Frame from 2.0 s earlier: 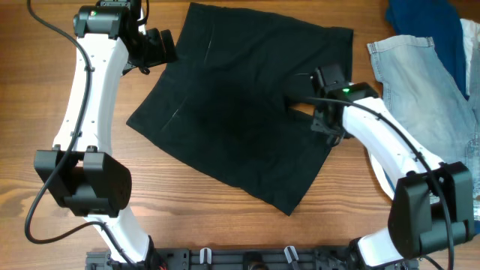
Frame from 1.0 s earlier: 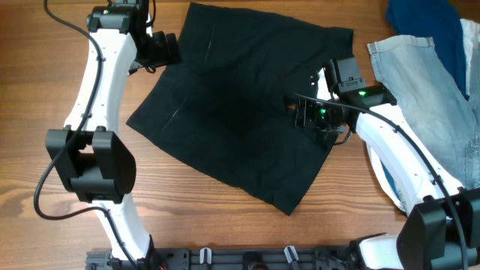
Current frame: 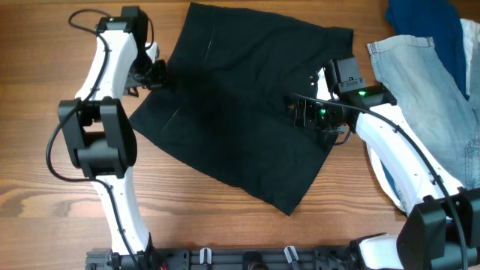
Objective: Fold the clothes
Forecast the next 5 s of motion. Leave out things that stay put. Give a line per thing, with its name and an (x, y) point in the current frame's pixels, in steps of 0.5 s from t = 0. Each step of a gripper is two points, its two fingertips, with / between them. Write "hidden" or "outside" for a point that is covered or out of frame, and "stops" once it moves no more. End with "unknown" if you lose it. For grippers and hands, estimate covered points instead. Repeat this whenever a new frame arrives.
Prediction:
black shorts: (245, 101) (245, 101) (250, 105) (255, 110) (261, 112) (266, 112) (271, 113) (271, 113) (271, 113) (271, 114) (266, 117)
robot's left gripper: (141, 95)/(175, 91) (140, 114)/(172, 109) (156, 120)/(157, 120) (165, 140)/(165, 139) (196, 159)/(197, 159) (196, 159)/(197, 159) (185, 165)/(205, 156) (175, 154)/(210, 141) (184, 182)/(213, 160) (180, 186)/(200, 163) (189, 173)/(189, 173)
robot's right gripper: (292, 120)/(318, 123) (291, 120)/(318, 123) (292, 118)/(316, 121) (288, 113)/(312, 116) (288, 112)/(311, 115) (288, 112)/(311, 115) (282, 114)/(314, 117) (320, 138)/(358, 155) (341, 153)/(372, 184) (331, 162)/(358, 192) (331, 164)/(356, 191)

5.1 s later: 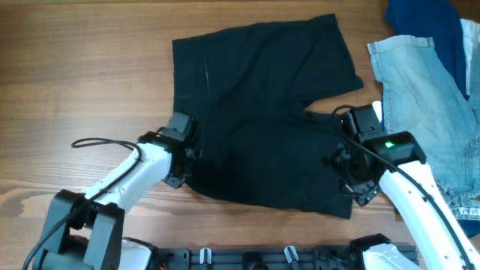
black shorts: (265, 118) (265, 118) (265, 116) (263, 110) (262, 103) (262, 99) (266, 100) (268, 99) (260, 88) (256, 82) (255, 81)
robot's left gripper: (184, 172)/(185, 172) (180, 172)/(180, 171) (180, 172)/(180, 171) (180, 172)/(180, 171) (180, 158)/(180, 158) (189, 156)/(189, 156) (181, 153)/(181, 152) (170, 121)/(170, 121) (167, 83)/(167, 83) (160, 80)/(185, 54) (167, 90)/(200, 74)
robot's right gripper: (330, 166)/(354, 192) (317, 198)/(337, 222) (317, 211)/(332, 228) (321, 211)/(321, 211) (338, 171)/(338, 171) (365, 151)/(365, 151) (370, 125)/(370, 125) (332, 72)/(332, 73) (324, 59)/(324, 59) (309, 41)/(337, 55) (304, 64)/(336, 70)

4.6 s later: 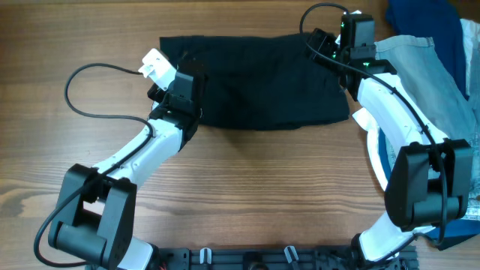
black shorts: (255, 81) (255, 81) (255, 81) (255, 81) (255, 81) (255, 81) (255, 81) (254, 83) (246, 82) (237, 79) (241, 82)
robot's left gripper: (159, 79)/(185, 54) (167, 96)/(200, 81) (160, 100)/(191, 86) (167, 77)/(198, 65) (165, 77)/(195, 64) (145, 97)/(171, 80) (159, 95)/(176, 85) (176, 94)/(176, 94) (173, 64)/(174, 64) (167, 48)/(168, 47) (179, 41)/(179, 41)
robot's right gripper: (308, 40)/(338, 54) (306, 71)/(339, 77) (324, 97)/(343, 103) (321, 79)/(334, 82) (312, 82)/(325, 84) (312, 81)/(326, 84) (312, 81)/(326, 84) (313, 84)/(325, 87) (312, 89)/(319, 91) (301, 88)/(305, 89) (291, 93)/(294, 93)

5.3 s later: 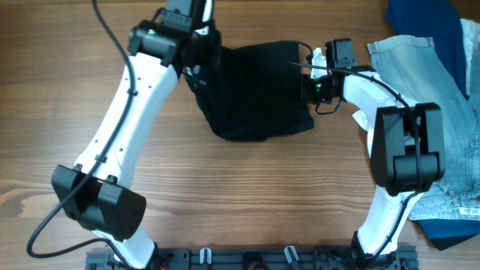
black shorts: (252, 89) (260, 92) (262, 93) (264, 93) (265, 93) (260, 90) (255, 88) (251, 86) stops
robot's left gripper: (209, 48)/(210, 48) (250, 62)/(251, 62) (261, 67)/(262, 66) (253, 73)/(288, 69) (242, 96)/(274, 106) (232, 91)/(260, 106) (216, 77)/(246, 81) (200, 74)/(231, 73) (269, 92)/(294, 114) (279, 100)/(298, 129) (275, 101)/(292, 129)
robot's right gripper: (294, 94)/(296, 94) (290, 92)/(292, 92) (285, 72)/(286, 72) (331, 38)/(336, 43) (331, 47)/(337, 51) (333, 51)/(340, 56) (334, 51)/(342, 56) (335, 52)/(342, 56) (336, 52)/(345, 58) stops

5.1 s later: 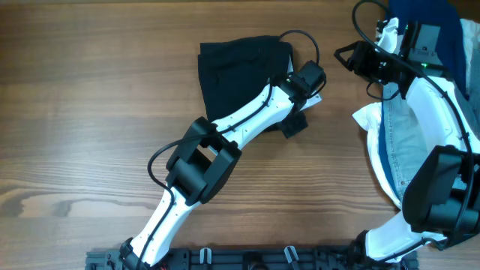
black shorts: (250, 86) (243, 83) (177, 64) (134, 45) (118, 41) stops
robot's left gripper: (276, 100)/(292, 128) (278, 98)/(279, 99) (213, 48)/(215, 49) (154, 14)/(156, 14) (135, 9)/(145, 7) (127, 17)/(161, 12) (150, 69)/(178, 66) (162, 74)/(176, 72) (164, 66)/(178, 63) (165, 53)/(201, 50) (217, 59)/(260, 67)
robot's right gripper: (336, 53)/(347, 60) (337, 55)/(348, 62) (337, 55)/(348, 61) (338, 55)/(349, 62) (338, 56)/(349, 63) (338, 58)/(349, 65) (338, 59)/(349, 66) (338, 60)/(349, 67) (339, 60)/(350, 67) (340, 39)/(367, 48) (345, 39)/(374, 49)

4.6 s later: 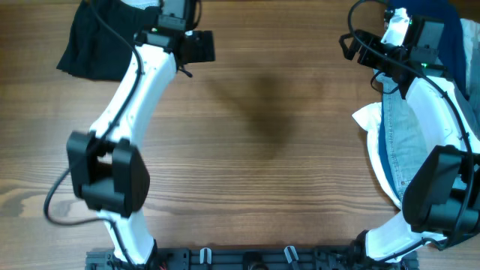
robot's left gripper: (169, 50)/(206, 48) (229, 63)/(271, 74) (239, 80)/(281, 95) (209, 31)/(256, 38) (180, 63)/(221, 78) (150, 121)/(188, 132) (144, 135)/(181, 146) (134, 141)/(172, 147) (126, 142)/(165, 144) stops
robot's right gripper: (342, 39)/(369, 48) (345, 39)/(374, 49) (346, 39)/(374, 49) (346, 39)/(374, 49) (346, 39)/(375, 49) (346, 39)/(375, 49) (346, 39)/(375, 49) (346, 39)/(375, 49) (346, 39)/(375, 49) (346, 40)/(374, 50) (338, 23)/(384, 19)

